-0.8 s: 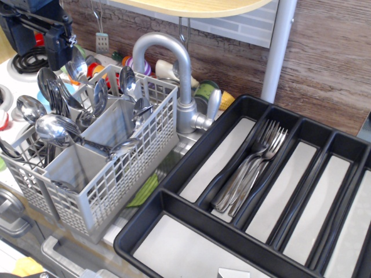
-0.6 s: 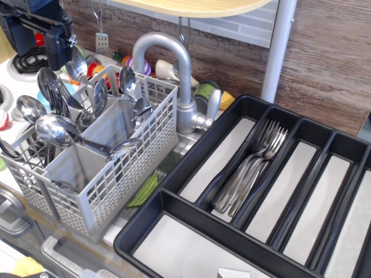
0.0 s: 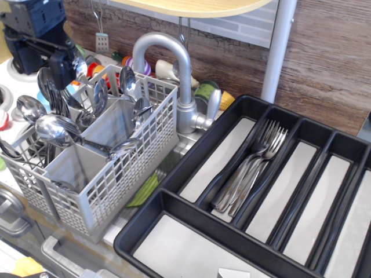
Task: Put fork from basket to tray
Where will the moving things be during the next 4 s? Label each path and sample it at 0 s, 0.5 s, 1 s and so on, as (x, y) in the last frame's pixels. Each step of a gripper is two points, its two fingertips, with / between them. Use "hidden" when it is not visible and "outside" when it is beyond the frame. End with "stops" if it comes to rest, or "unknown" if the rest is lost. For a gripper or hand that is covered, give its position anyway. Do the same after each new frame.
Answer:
silver fork: (53, 128) (53, 128) (53, 129) (46, 109) (86, 67) (135, 59) (181, 76) (218, 95) (221, 123)
large silver spoon: (68, 135) (68, 135) (68, 135) (69, 135) (80, 139) (85, 142) stops
black robot gripper: (31, 73)/(63, 88) (30, 86)/(58, 100) (35, 93)/(53, 102) (33, 62)/(49, 69) outside outside outside (210, 35)/(235, 38) (207, 72)/(229, 75)

